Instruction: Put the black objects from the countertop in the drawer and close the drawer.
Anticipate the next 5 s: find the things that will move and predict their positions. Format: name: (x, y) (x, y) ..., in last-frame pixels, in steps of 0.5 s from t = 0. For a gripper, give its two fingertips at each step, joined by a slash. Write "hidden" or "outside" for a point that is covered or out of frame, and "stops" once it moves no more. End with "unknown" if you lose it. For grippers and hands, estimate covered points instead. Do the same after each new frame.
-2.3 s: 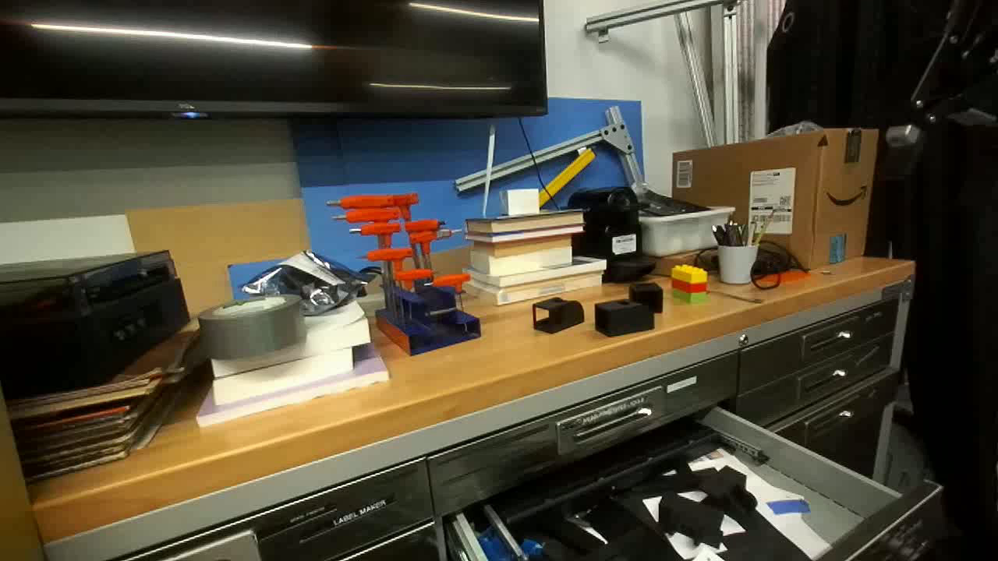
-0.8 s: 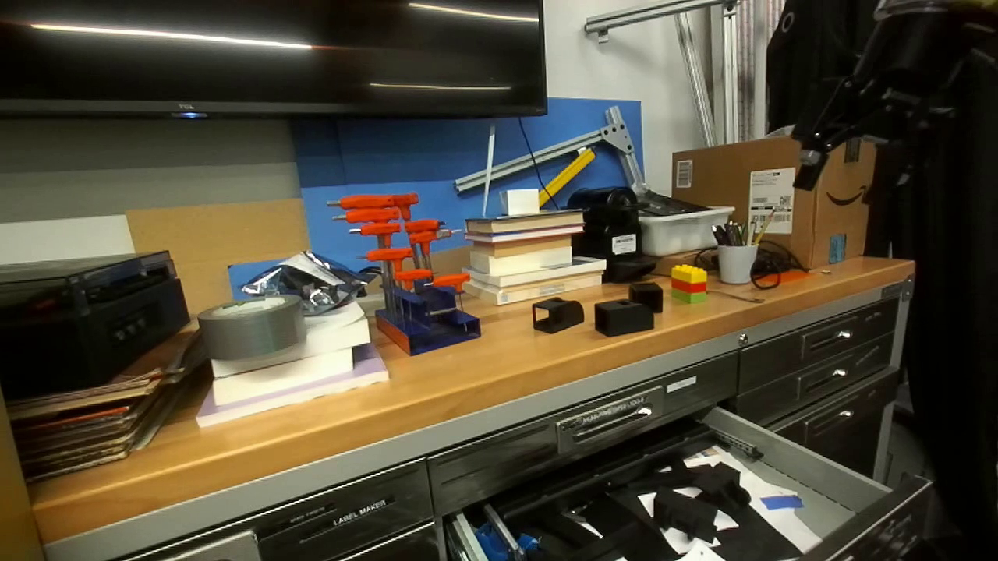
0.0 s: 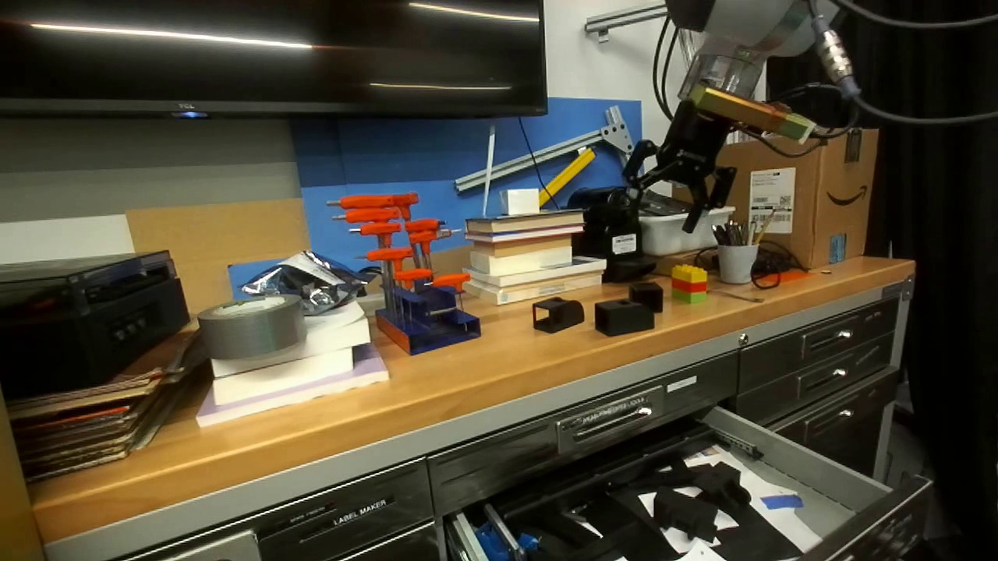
black plastic holder: (646, 298) (646, 298) (646, 298) (646, 298) (646, 298) (646, 298) (646, 298) (646, 298) (640, 299) (645, 285) (666, 277)
gripper: (688, 232)/(635, 219) (691, 261)/(645, 249) (720, 287)/(677, 278) (694, 278)/(654, 270) (677, 278)/(639, 268) (666, 290)/(629, 280) (659, 296)/(619, 292) (663, 297)/(620, 300) (653, 298)/(619, 302) (648, 301)/(625, 303) (678, 259)/(654, 260)

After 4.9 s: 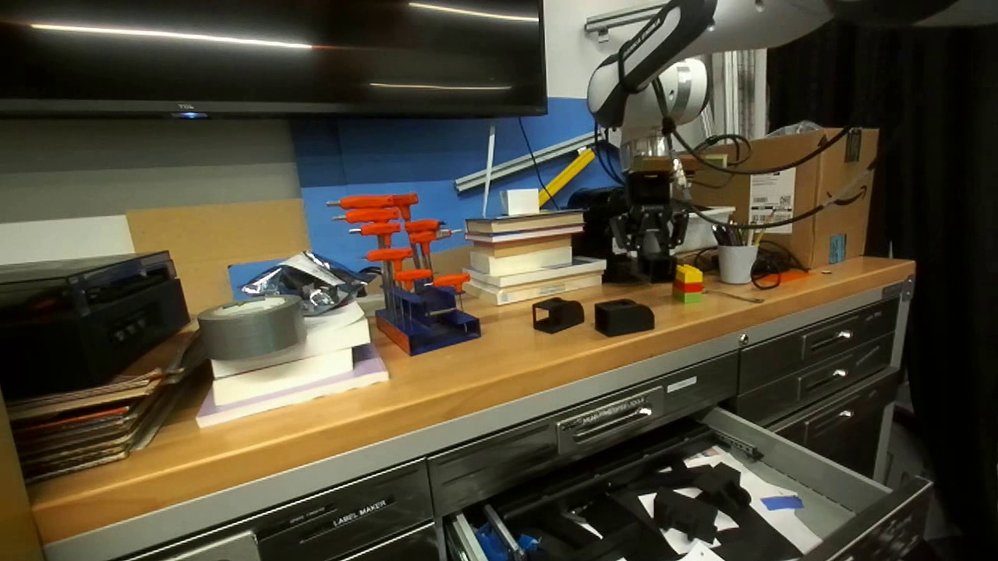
black plastic holder: (656, 268) (692, 302) (727, 336) (762, 373) (809, 445) (837, 485) (829, 470) (826, 470) (821, 483) (816, 496) (812, 503)
gripper: (668, 271)/(644, 273) (691, 252)/(664, 249) (714, 299)/(687, 294) (778, 379)/(747, 375) (827, 452)/(794, 451) (852, 488)/(817, 488) (842, 469)/(811, 469) (838, 473)/(809, 473) (844, 473)/(800, 473) (828, 415)/(776, 415) (778, 309)/(729, 306)

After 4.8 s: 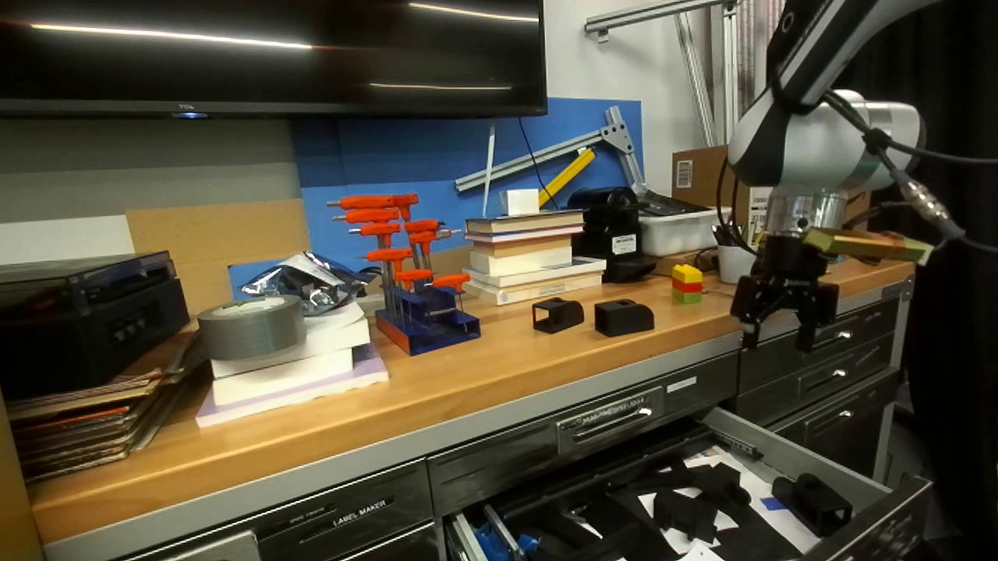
black plastic holder: (624, 318) (624, 318) (624, 318) (624, 318) (623, 318) (620, 319) (617, 319) (619, 321) (633, 327) (668, 357) (719, 414)
gripper: (803, 351)/(753, 351) (744, 269)/(691, 260) (705, 262)/(648, 248) (675, 271)/(621, 256) (653, 299)/(605, 281) (653, 319)/(606, 301) (639, 323)/(609, 311) (631, 324)/(603, 313) (642, 317)/(608, 308) (683, 355)/(647, 343) (738, 423)/(705, 410)

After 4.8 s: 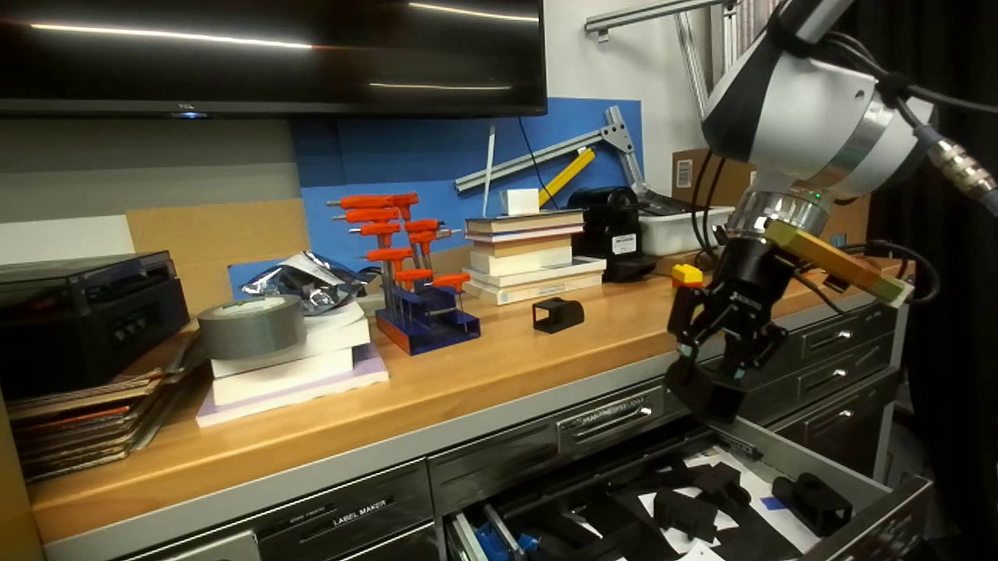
black plastic holder: (703, 391) (744, 449) (784, 506) (775, 513) (766, 519) stops
gripper: (718, 395)/(685, 382) (769, 466)/(734, 453) (806, 505)/(769, 499) (794, 501)/(757, 498) (802, 494)/(749, 489) (779, 427)/(717, 422) (737, 326)/(682, 317) (690, 285)/(639, 271) (630, 289)/(582, 271) (600, 293)/(552, 276) (583, 300)/(536, 284)

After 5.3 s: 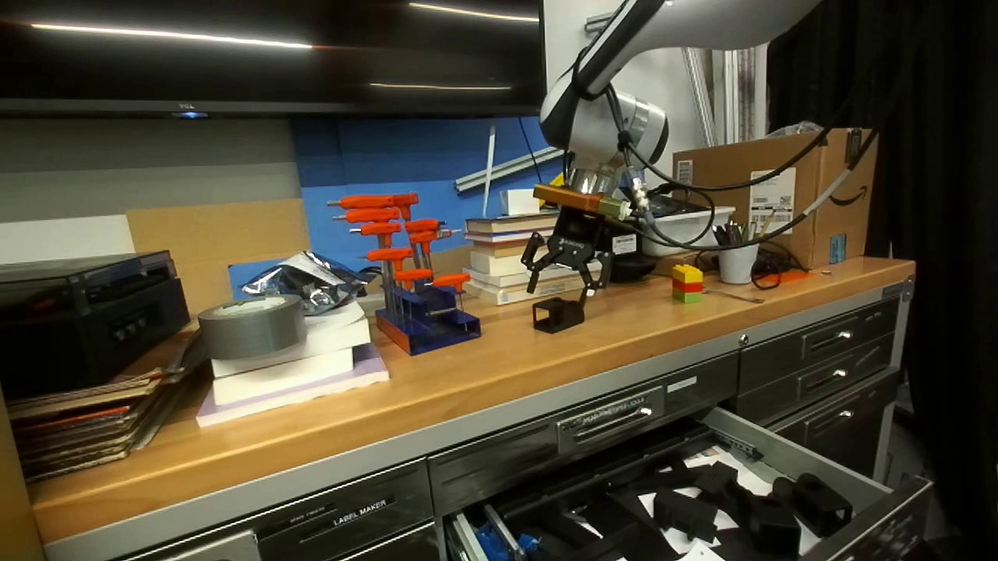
black open-sided plastic holder: (558, 315) (558, 315) (558, 316) (573, 300) (589, 288) (603, 303) (594, 360) (586, 428) (584, 440) (582, 453) (584, 468)
gripper: (581, 311)/(534, 296) (581, 317)/(535, 304) (571, 321)/(544, 314) (581, 312)/(554, 305) (606, 289)/(575, 282) (627, 301)/(589, 293) (616, 366)/(575, 352) (610, 448)/(569, 431) (610, 473)/(573, 454) (588, 482)/(559, 457) (581, 498)/(552, 471)

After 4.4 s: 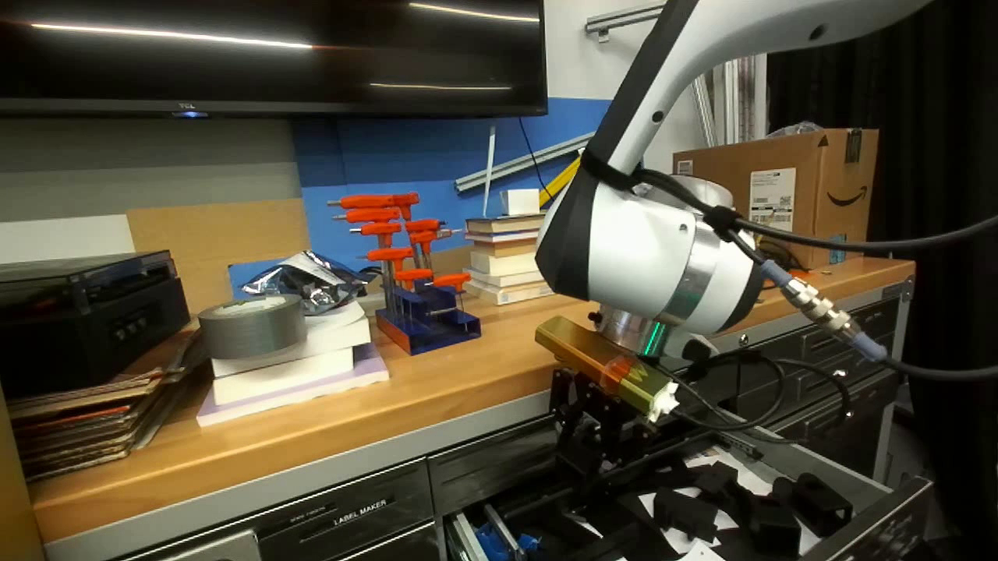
black open-sided plastic holder: (582, 450) (583, 465) (585, 480) (590, 490) (609, 487) (621, 500) stops
gripper: (592, 478)/(562, 454) (581, 495)/(552, 468) (585, 511)/(558, 482) (595, 509)/(570, 479) (612, 500)/(585, 468) (629, 524)/(581, 471) outside/(647, 541) (745, 544)/(668, 506) (784, 493)/(695, 471) (771, 513)/(680, 483) outside/(682, 523)

